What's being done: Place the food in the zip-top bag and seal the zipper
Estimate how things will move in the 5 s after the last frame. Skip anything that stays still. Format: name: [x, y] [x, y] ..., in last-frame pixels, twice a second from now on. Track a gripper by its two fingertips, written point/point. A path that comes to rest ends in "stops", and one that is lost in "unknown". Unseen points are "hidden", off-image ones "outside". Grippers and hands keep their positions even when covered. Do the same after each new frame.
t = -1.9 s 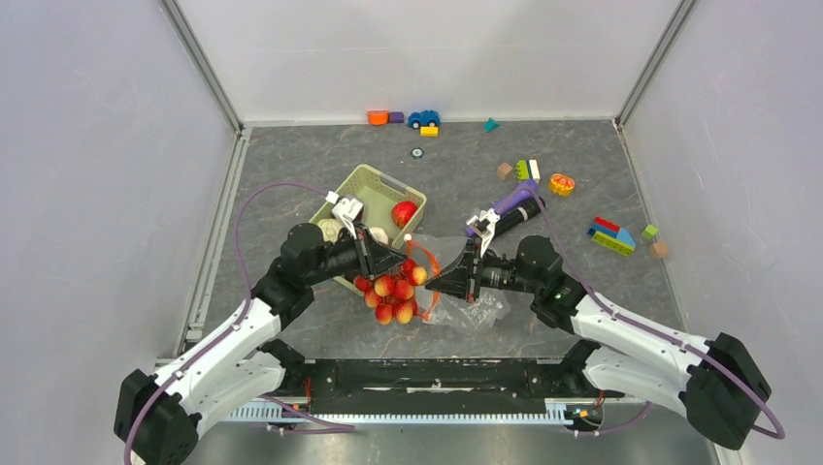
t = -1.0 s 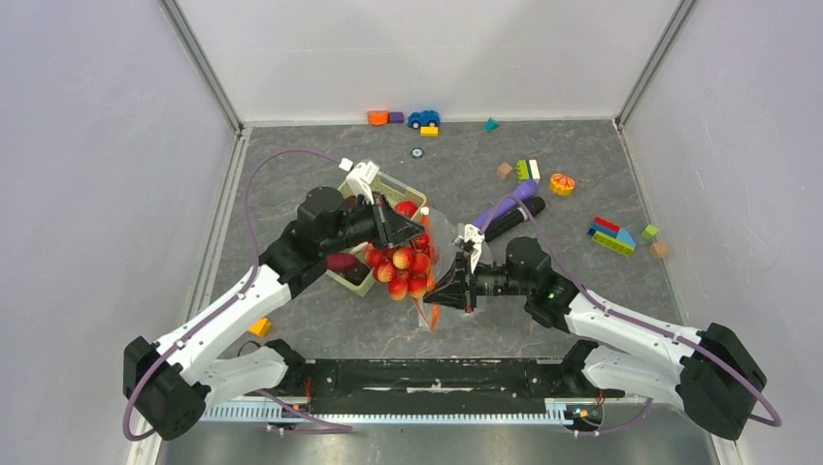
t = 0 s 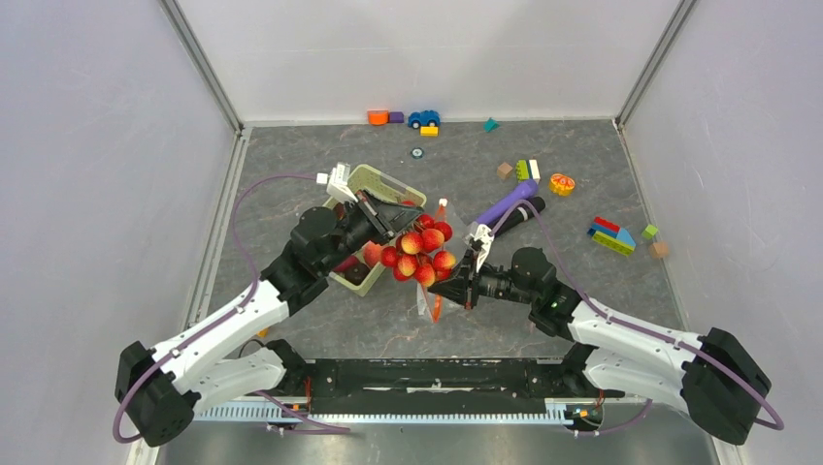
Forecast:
bunch of red lychees: [418, 250] [407, 251] [388, 260] [374, 269] [364, 275] [359, 277] [362, 274] [368, 269] [391, 260] [415, 252] [435, 246]
clear zip-top bag with orange zipper: [444, 261] [447, 253] [446, 234] [440, 207] [430, 210] [432, 219] [440, 221] [448, 223] [444, 242] [441, 261] [437, 277]
robot's left gripper: [421, 209]/[422, 208] [411, 207]/[411, 207] [391, 221]/[392, 221] [373, 228]/[374, 228] [359, 235]/[359, 235] [352, 238]/[353, 238] [352, 238]/[353, 238] [365, 226]/[366, 226] [410, 191]/[411, 191] [439, 201]/[439, 202] [436, 203]/[436, 204]
robot's right gripper: [429, 286]/[429, 286] [445, 279]/[450, 273] [454, 251]/[475, 240] [437, 223]/[460, 207] [417, 214]/[452, 196] [401, 196]/[437, 183] [440, 199]/[444, 197] [453, 218]/[453, 218] [439, 242]/[439, 242] [431, 249]/[431, 249] [426, 269]/[426, 269]

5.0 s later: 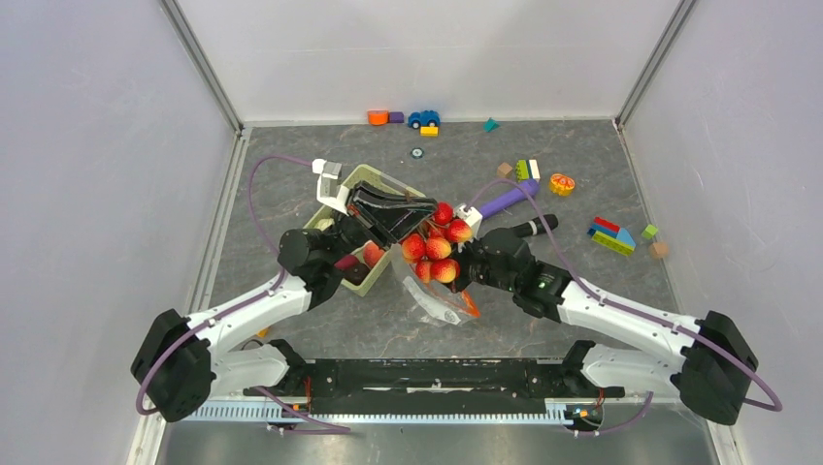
bunch of red lychees: [436, 244] [426, 262] [417, 280] [411, 273] [404, 267] [406, 269] [429, 275] [433, 274] [416, 269] [405, 266] [410, 271]
clear zip-top bag with orange zipper: [437, 277] [437, 270] [436, 263] [434, 267] [432, 271] [434, 274] [444, 271] [447, 265] [439, 256] [424, 249] [429, 252]
robot's left gripper: [436, 203]/[436, 203] [431, 230]/[431, 230] [423, 243]/[424, 244] [422, 236]/[423, 236] [415, 231]/[415, 231] [411, 233]/[412, 233] [403, 234]/[440, 239] [375, 264]/[407, 274] [381, 290]/[403, 306] [394, 298]/[409, 323] [392, 292]/[409, 318]
robot's right gripper: [427, 270]/[427, 270] [425, 263]/[425, 263] [428, 262]/[428, 262] [424, 264]/[424, 264] [415, 269]/[415, 269] [426, 254]/[426, 254] [430, 258]/[430, 258] [434, 253]/[434, 253] [423, 246]/[423, 246] [415, 237]/[415, 237] [418, 244]/[418, 244]

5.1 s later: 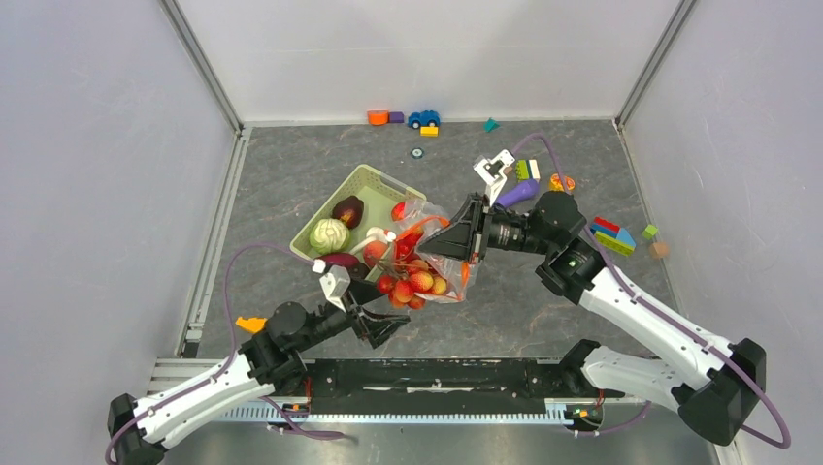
bunch of red lychees: [411, 272] [417, 278] [421, 278] [421, 281] [421, 283] [421, 285] [418, 280] [420, 270] [425, 273] [426, 294] [423, 301]
clear zip-top bag with orange zipper: [431, 253] [435, 256] [437, 259] [436, 265] [435, 272] [433, 277] [427, 279] [434, 268] [437, 269] [437, 276] [433, 280]
robot's left gripper: [393, 288]/[409, 315] [413, 282]/[426, 317] [422, 296]/[426, 312] [421, 296]/[423, 310] [423, 279]/[431, 286] [416, 279]/[427, 280] [424, 270]/[436, 266] [412, 270]/[426, 266] [400, 275]/[432, 267] [387, 279]/[416, 284] [390, 283]/[413, 291]
robot's right gripper: [419, 245]/[419, 245] [421, 247]/[421, 247] [421, 248]/[421, 248] [427, 241]/[427, 241] [448, 259]/[448, 259] [446, 262]/[446, 262] [434, 265]/[434, 265] [426, 270]/[426, 270] [430, 265]/[430, 265] [431, 265]/[431, 265] [424, 269]/[424, 269]

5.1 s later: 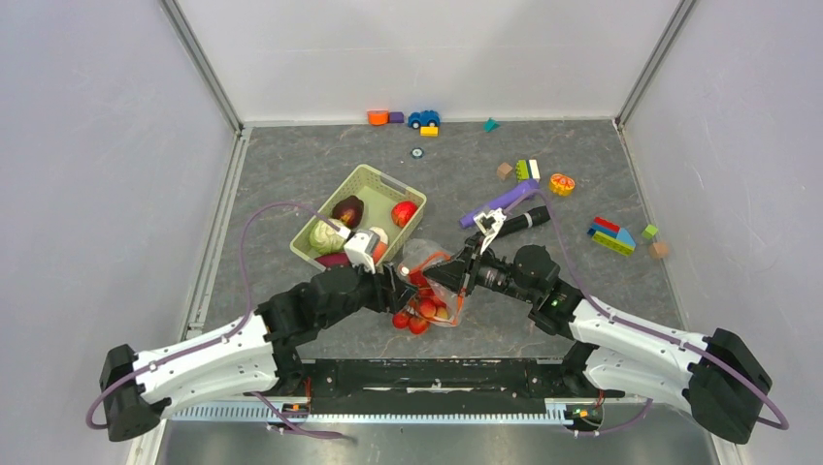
bunch of red lychees: [422, 303] [421, 301] [420, 290] [424, 283] [429, 278] [430, 271] [433, 272] [436, 278] stops
robot's left gripper: [395, 280]/[416, 287] [411, 279]/[411, 279] [406, 268]/[406, 268] [409, 258]/[409, 258] [413, 251]/[413, 251] [414, 241]/[414, 241] [426, 229]/[426, 229] [411, 244]/[450, 240] [379, 287]/[411, 294] [398, 297]/[425, 304] [411, 299]/[419, 301]
robot's right gripper: [423, 270]/[423, 270] [423, 272]/[423, 271] [440, 279]/[465, 265] [464, 300]/[466, 299] [456, 303]/[456, 303] [443, 313]/[443, 313] [424, 318]/[424, 318] [431, 306]/[431, 306] [433, 311]/[433, 311] stops

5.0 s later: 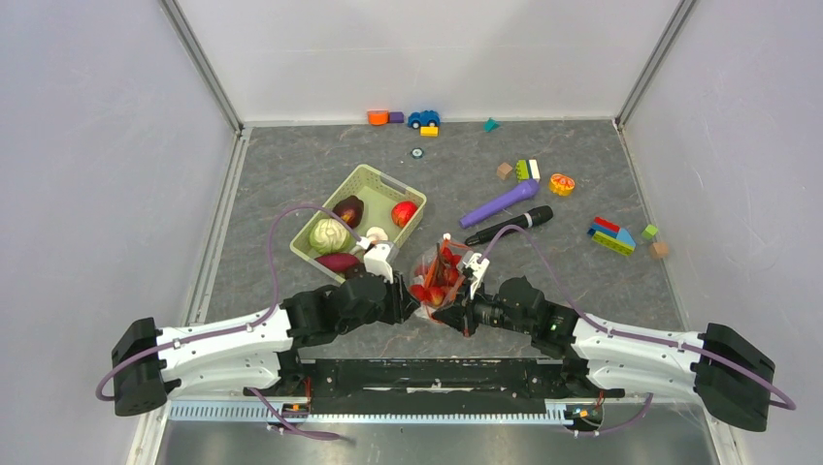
bunch of red lychees: [437, 279] [441, 277] [444, 277] [446, 276] [447, 274] [448, 275] [444, 271] [445, 267] [490, 271] stops
clear zip-top bag with orange zipper: [441, 276] [442, 276] [445, 276] [448, 275] [451, 274] [451, 273] [449, 265] [454, 256] [495, 269] stops
robot's left gripper: [410, 300]/[419, 302] [430, 296]/[435, 298] [430, 290]/[444, 294] [402, 269]/[433, 276] [412, 281]/[434, 287] [421, 278]/[434, 282] [435, 267]/[435, 267] [430, 232]/[430, 232] [434, 246]/[468, 260] [343, 228]/[383, 227] [321, 237]/[357, 228]
robot's right gripper: [432, 313]/[432, 313] [431, 315]/[431, 315] [433, 313]/[433, 313] [433, 317]/[439, 307] [449, 298]/[475, 277] [465, 261]/[500, 250] [479, 246]/[480, 246] [494, 225]/[494, 225] [504, 234]/[504, 234] [507, 237]/[507, 237] [502, 240]/[502, 240]

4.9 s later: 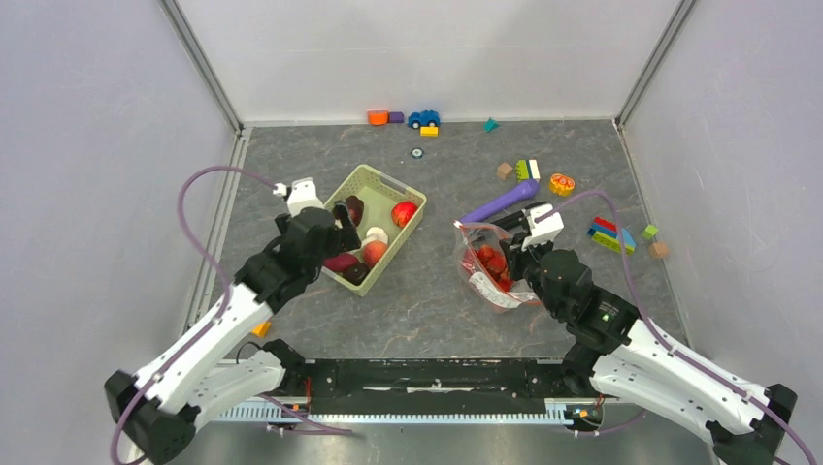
bunch of red lychees: [490, 268] [489, 268] [489, 268] [489, 268] [503, 268] [518, 271] [516, 272] [503, 274] [486, 276] [480, 276] [464, 274]
clear zip-top bag with orange zipper: [495, 266] [493, 266] [492, 266] [492, 266] [504, 263] [514, 262] [508, 259] [493, 258] [484, 263] [480, 268] [464, 267]
green cabbage: hidden [329, 235] [329, 235] [330, 236] [333, 235] [338, 234] [350, 224] [394, 229] [463, 264] [472, 261] [466, 248]
robot's left gripper: [315, 236]/[353, 227] [332, 212]/[366, 203] [309, 213]/[345, 204] [310, 234]/[345, 227] [321, 233]/[339, 229] [328, 231]/[339, 228] [331, 222]/[342, 219] [388, 220]/[396, 222] [453, 255]/[458, 261] [462, 251]/[471, 257] [455, 239]/[466, 244]
robot's right gripper: [502, 239]/[502, 239] [501, 241]/[501, 241] [500, 241]/[500, 241] [499, 242]/[499, 242] [516, 236]/[516, 236] [543, 224]/[543, 224] [498, 223]/[498, 223] [489, 221]/[489, 221] [481, 226]/[481, 226] [472, 231]/[472, 231] [473, 234]/[473, 234]

